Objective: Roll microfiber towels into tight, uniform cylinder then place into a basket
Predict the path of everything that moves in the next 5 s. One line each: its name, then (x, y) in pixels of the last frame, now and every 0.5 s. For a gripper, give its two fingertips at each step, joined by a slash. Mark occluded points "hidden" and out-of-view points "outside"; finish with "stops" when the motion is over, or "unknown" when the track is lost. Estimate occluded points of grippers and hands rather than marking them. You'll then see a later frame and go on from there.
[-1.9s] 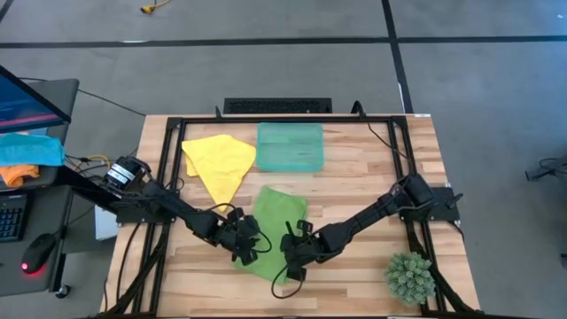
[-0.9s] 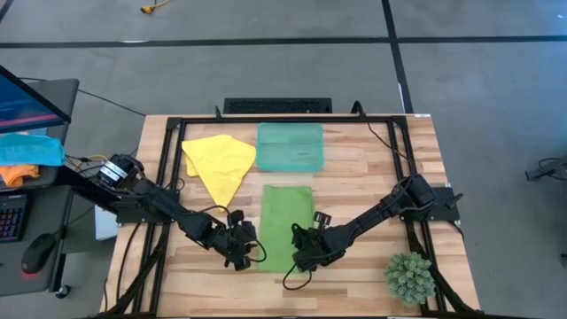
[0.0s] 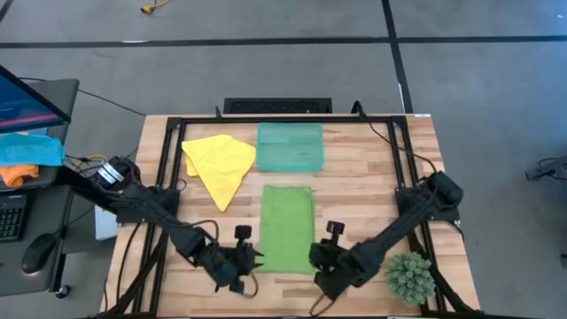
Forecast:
green microfiber towel: (287, 229) (287, 229) (287, 229) (287, 229) (287, 229) (287, 229) (285, 230) (283, 231) (279, 239) (278, 242) (279, 234)
robot's left gripper: (264, 258)/(263, 265) (258, 264)/(256, 270) (257, 266)/(255, 276) (263, 268)/(258, 284) (266, 263)/(263, 277) (266, 256)/(263, 270) (264, 265)/(264, 267) (261, 267)/(261, 267) (258, 267)/(258, 267) (252, 251)/(252, 251) (253, 221)/(253, 222)
robot's right gripper: (313, 246)/(314, 244) (313, 260)/(314, 259) (309, 270)/(310, 262) (310, 277)/(311, 265) (308, 277)/(308, 266) (310, 275)/(311, 264) (309, 272)/(310, 269) (307, 271)/(307, 271) (300, 277)/(300, 277) (300, 266)/(300, 266) (300, 241)/(300, 241)

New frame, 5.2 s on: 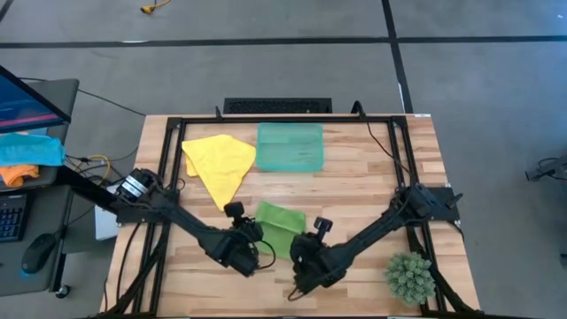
robot's left gripper: (254, 218)/(254, 218) (258, 217)/(258, 218) (257, 217)/(258, 222) (259, 221)/(260, 229) (262, 230)/(262, 237) (262, 230)/(262, 238) (263, 237)/(266, 244) (264, 238)/(267, 245) (264, 238)/(267, 245) (264, 237)/(267, 245) (263, 241)/(264, 249)
robot's right gripper: (303, 234)/(304, 234) (304, 232)/(304, 232) (302, 233)/(302, 232) (302, 227)/(302, 227) (302, 231)/(304, 229) (309, 228)/(313, 223) (294, 260)/(296, 253) (290, 254)/(290, 252) (294, 253)/(294, 252) (304, 251)/(304, 251) (304, 252)/(304, 252)

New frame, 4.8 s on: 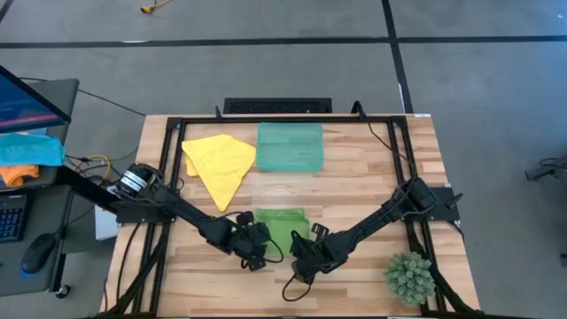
robot's left gripper: (264, 238)/(266, 246) (265, 247)/(265, 255) (262, 242)/(262, 251) (258, 241)/(259, 249) (259, 244)/(259, 252) (259, 251)/(257, 259) (252, 251)/(251, 259) (249, 255)/(249, 264) (250, 255)/(249, 263) (249, 253)/(249, 260) (257, 254)/(255, 267)
robot's right gripper: (304, 252)/(304, 251) (304, 252)/(304, 252) (304, 252)/(304, 252) (304, 253)/(304, 252) (300, 257)/(301, 255) (298, 252)/(299, 250) (307, 248)/(307, 247) (315, 269)/(315, 267) (308, 267)/(309, 265) (304, 268)/(305, 262) (302, 269)/(303, 256)

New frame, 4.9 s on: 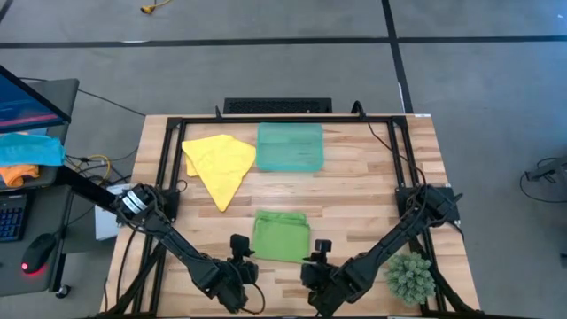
green microfiber towel: (281, 237) (281, 237) (281, 237) (281, 237) (280, 237) (279, 240) (277, 247) (277, 250) (276, 253) (275, 253) (274, 244)
robot's left gripper: (254, 252)/(253, 265) (257, 249)/(255, 262) (258, 246)/(257, 259) (258, 242)/(257, 255) (257, 247)/(257, 252) (256, 250)/(256, 251) (249, 254)/(249, 255) (249, 253)/(249, 254) (248, 257)/(248, 258) (244, 261)/(245, 262) (249, 249)/(249, 250)
robot's right gripper: (302, 270)/(303, 258) (301, 265)/(303, 253) (301, 265)/(303, 253) (302, 264)/(303, 253) (302, 263)/(304, 253) (299, 263)/(300, 262) (293, 281)/(293, 281) (292, 283)/(292, 282) (294, 287)/(294, 286) (294, 286)/(294, 285) (297, 264)/(297, 264)

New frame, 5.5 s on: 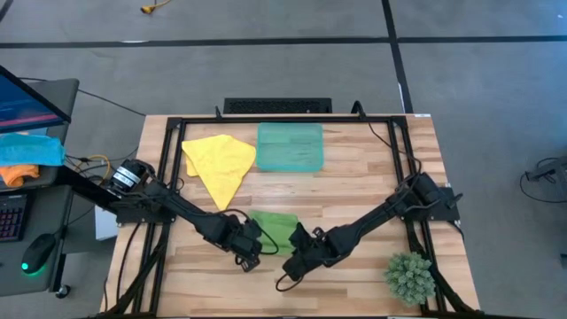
green microfiber towel: (272, 234) (269, 228) (267, 222) (266, 218) (265, 216) stops
robot's left gripper: (248, 246)/(249, 247) (250, 244)/(250, 245) (250, 244)/(251, 244) (251, 243)/(251, 244) (248, 243)/(250, 250) (249, 251)/(249, 259) (261, 248)/(261, 255) (260, 237)/(260, 243) (255, 229)/(256, 235) (250, 229)/(252, 235) (250, 229)/(251, 235)
robot's right gripper: (293, 254)/(294, 254) (292, 239)/(292, 238) (292, 226)/(292, 225) (291, 219)/(291, 219) (292, 217)/(293, 217) (292, 218)/(292, 217) (293, 218)/(293, 218) (293, 218)/(293, 218) (293, 219)/(293, 219) (292, 223)/(293, 222) (287, 224)/(291, 219)

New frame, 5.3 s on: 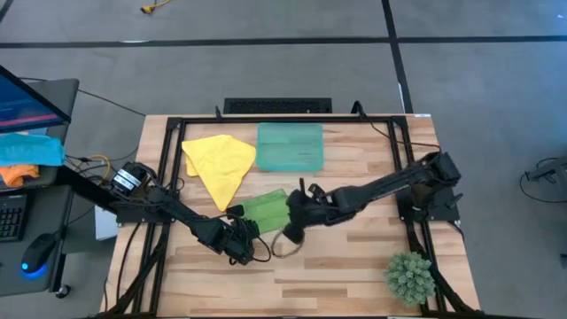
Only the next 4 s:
green microfiber towel: (265, 213) (265, 213) (265, 213) (265, 215) (267, 223) stops
robot's right gripper: (288, 217)/(291, 211) (282, 239)/(282, 233) (284, 218)/(285, 217) (288, 219)/(288, 218) (287, 242)/(288, 241) (291, 245)/(291, 244) (303, 246)/(303, 245) (296, 242)/(297, 241) (292, 254)/(290, 247)

